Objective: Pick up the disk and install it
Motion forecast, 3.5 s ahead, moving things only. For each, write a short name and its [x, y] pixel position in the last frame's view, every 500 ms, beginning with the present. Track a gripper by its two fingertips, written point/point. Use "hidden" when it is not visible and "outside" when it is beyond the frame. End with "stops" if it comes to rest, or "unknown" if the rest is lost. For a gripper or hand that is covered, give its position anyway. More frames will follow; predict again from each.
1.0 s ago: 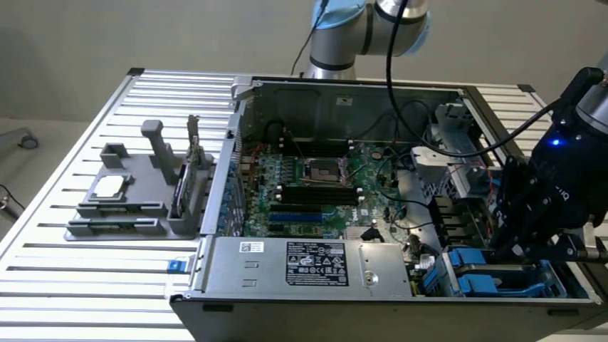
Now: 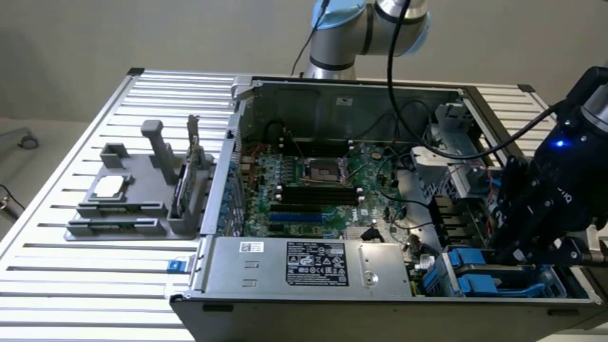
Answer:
gripper: [503, 264]/[496, 247] [504, 263]/[496, 246] [506, 263]/[498, 246] [503, 265]/[496, 247] [493, 268]/[486, 250] [483, 260]/[483, 260] stops

